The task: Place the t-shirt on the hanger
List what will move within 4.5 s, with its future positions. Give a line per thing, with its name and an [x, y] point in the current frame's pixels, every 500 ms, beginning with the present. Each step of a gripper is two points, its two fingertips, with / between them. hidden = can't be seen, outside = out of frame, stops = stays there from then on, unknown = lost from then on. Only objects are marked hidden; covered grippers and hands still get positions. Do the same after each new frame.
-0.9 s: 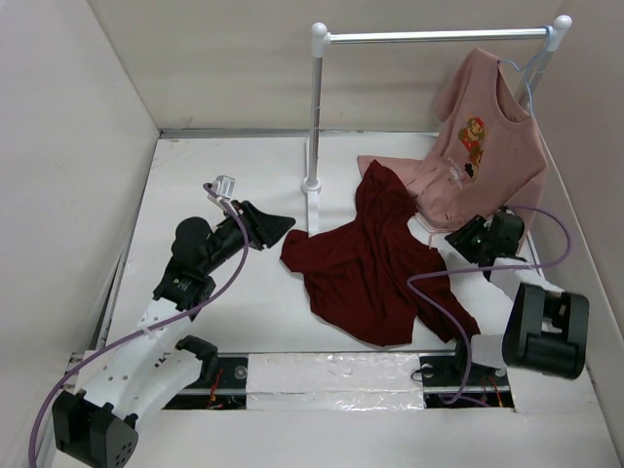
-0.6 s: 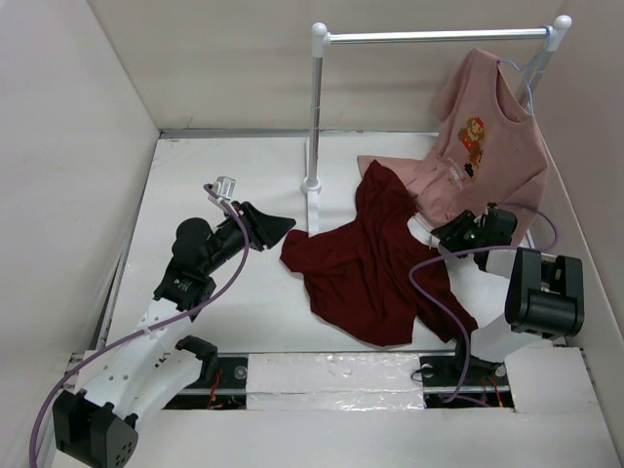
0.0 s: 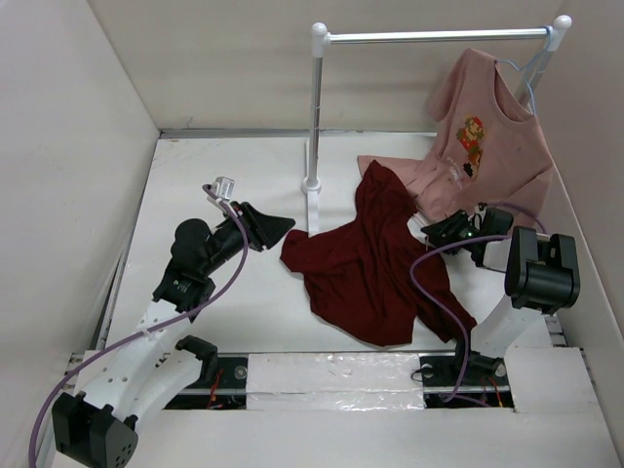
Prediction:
dark red t-shirt: [374, 265] [374, 263] [373, 255] [388, 218] [420, 175] [444, 158] [443, 167] stops
pink wire hanger: [411, 223] [411, 213] [411, 184] [446, 139] [489, 91] [508, 70] [499, 86] stops
robot's left gripper: [286, 218]/[293, 219] [285, 217]/[293, 219] [285, 217]/[293, 219] [285, 217]/[292, 219] [284, 218]/[292, 219] [284, 218]/[292, 219] [287, 220]/[294, 221] [288, 219]/[295, 220] [283, 217]/[295, 220] [236, 191]/[256, 198]
robot's right gripper: [422, 229]/[425, 235] [418, 231]/[418, 231] [408, 182]/[408, 182] [443, 137]/[443, 137] [487, 89]/[487, 89] [507, 64]/[507, 64] [493, 87]/[493, 87] [487, 87]/[499, 93] [505, 85]/[538, 97] [465, 219]/[493, 195]

